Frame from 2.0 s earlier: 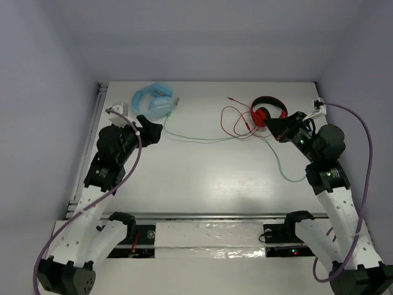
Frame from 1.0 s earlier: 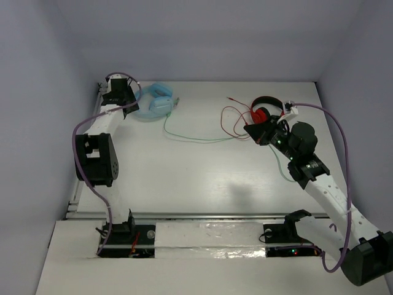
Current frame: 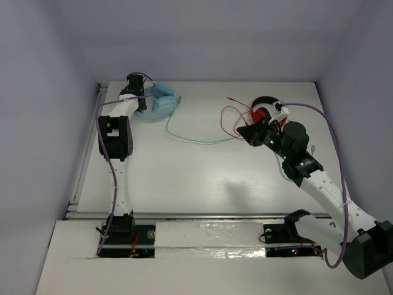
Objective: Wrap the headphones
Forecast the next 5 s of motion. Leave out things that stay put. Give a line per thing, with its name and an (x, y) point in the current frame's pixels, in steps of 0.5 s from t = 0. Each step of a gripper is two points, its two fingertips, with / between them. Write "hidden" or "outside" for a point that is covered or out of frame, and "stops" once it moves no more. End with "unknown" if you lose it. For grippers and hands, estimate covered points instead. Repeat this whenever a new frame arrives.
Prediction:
light blue headphones: (156, 102) (165, 110) (184, 104) (198, 109) (195, 95) (186, 87) (198, 135) (203, 155) (215, 163) (224, 150) (215, 140)
green headphone cable: (242, 140) (241, 142) (251, 145) (258, 151) (262, 151) (262, 143) (267, 134) (264, 127) (256, 138) (255, 147) (247, 150)
robot's left gripper: (135, 112)/(141, 111) (141, 109)/(144, 109) (159, 99)/(162, 99) (177, 102)/(179, 102) (176, 88)/(177, 87) (163, 89)/(165, 87) (170, 132)/(172, 131) (181, 154)/(183, 153) (205, 162)/(207, 162) (199, 134)/(201, 135) (195, 123)/(197, 124)
robot's right gripper: (236, 128)/(236, 128) (234, 129)/(237, 129) (221, 138)/(231, 134) (207, 151)/(213, 143) (212, 151)/(212, 151) (237, 150)/(237, 150) (258, 107)/(258, 107) (231, 82)/(231, 82) (212, 100)/(212, 100) (217, 115)/(217, 115) (203, 143)/(206, 140)

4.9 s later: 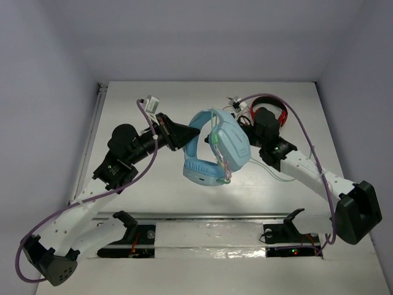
light blue headphones: (217, 147) (206, 112) (195, 101) (190, 109) (194, 147) (197, 173) (201, 176) (206, 169) (213, 155) (217, 135) (215, 134)
green headphone cable: (252, 151) (230, 147) (214, 146) (208, 151) (212, 167) (216, 176) (220, 172) (221, 166) (220, 153) (218, 138) (215, 137)
robot's left gripper: (197, 128)/(199, 129) (176, 98)/(178, 98) (152, 89)/(156, 88) (150, 104)/(154, 103) (166, 139)/(170, 139) (169, 156)/(173, 158) (175, 157)/(179, 159) (183, 148)/(186, 150) (185, 131)/(188, 132) (186, 114)/(189, 115) (179, 99)/(182, 100)
robot's right gripper: (204, 139)/(207, 137) (198, 166)/(199, 163) (204, 200)/(204, 200) (206, 192)/(206, 192) (203, 176)/(203, 176) (216, 153)/(216, 153) (234, 142)/(234, 142) (226, 151)/(226, 151) (209, 162)/(210, 161) (196, 171)/(197, 171) (193, 179)/(193, 179)

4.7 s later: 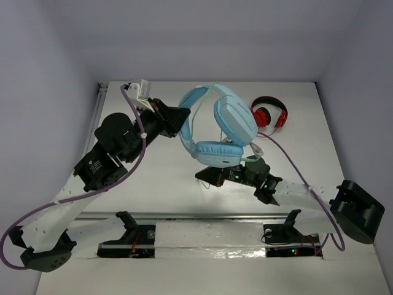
light blue headphones: (219, 127) (212, 139) (206, 151) (198, 166) (191, 169) (187, 156) (187, 131) (189, 109) (187, 99) (183, 95) (177, 103)
green headphone cable: (218, 132) (213, 140) (208, 149) (206, 155) (210, 148) (209, 143) (208, 132) (206, 119) (200, 114) (193, 114) (183, 124)
robot's left gripper: (185, 108)/(188, 109) (172, 92)/(176, 91) (180, 106)/(184, 107) (169, 148)/(172, 149) (167, 158)/(171, 159) (155, 141)/(158, 142) (157, 116)/(160, 117) (160, 99)/(163, 99) (162, 95)/(165, 95) (155, 99)/(157, 97) (145, 109)/(147, 107)
robot's right gripper: (194, 175)/(194, 175) (191, 184)/(191, 184) (198, 177)/(198, 177) (224, 147)/(224, 147) (254, 124)/(254, 124) (261, 129)/(261, 129) (239, 152)/(239, 152) (221, 164)/(221, 164) (206, 171)/(206, 171) (190, 182)/(190, 182) (175, 199)/(175, 199)

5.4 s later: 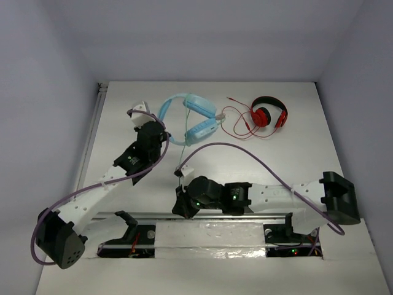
light blue headphones: (189, 120) (200, 163) (204, 192) (203, 173) (203, 168) (205, 161) (207, 149) (208, 135) (200, 133) (199, 127) (200, 140)
green headphone cable: (188, 136) (200, 178) (204, 190) (208, 174) (208, 164) (206, 157) (206, 146) (206, 136) (201, 136) (198, 132) (199, 145)
robot's left gripper: (159, 124)/(162, 122) (170, 157)/(173, 157) (180, 174)/(183, 175) (176, 158)/(179, 159) (179, 152)/(182, 154) (180, 143)/(183, 144) (182, 128)/(185, 129) (179, 125)/(182, 125) (174, 131)/(176, 130) (172, 127)/(174, 126) (172, 142)/(175, 141)
robot's right gripper: (172, 210)/(172, 210) (185, 200)/(185, 200) (209, 183)/(209, 183) (232, 163)/(232, 163) (235, 147)/(235, 147) (227, 147)/(227, 147) (213, 157)/(214, 157) (215, 158)/(217, 157) (208, 162)/(208, 162) (190, 164)/(190, 164) (185, 176)/(185, 176)

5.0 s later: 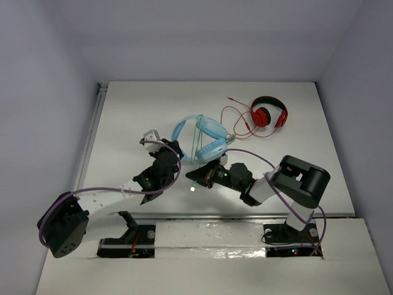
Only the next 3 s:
light blue headphones: (200, 140) (194, 141) (196, 150) (204, 162) (211, 168) stops
green headphone cable: (199, 145) (193, 145) (195, 154) (205, 166) (211, 172) stops
robot's left gripper: (172, 141)/(175, 140) (167, 148)/(170, 147) (171, 160)/(174, 159) (179, 169)/(182, 168) (186, 170)/(189, 169) (177, 153)/(198, 148) (152, 138)/(173, 133)
robot's right gripper: (185, 176)/(185, 176) (185, 179)/(185, 179) (184, 180)/(185, 181) (194, 170)/(195, 178) (219, 155)/(220, 158) (250, 141)/(256, 143) (281, 136)/(295, 141)

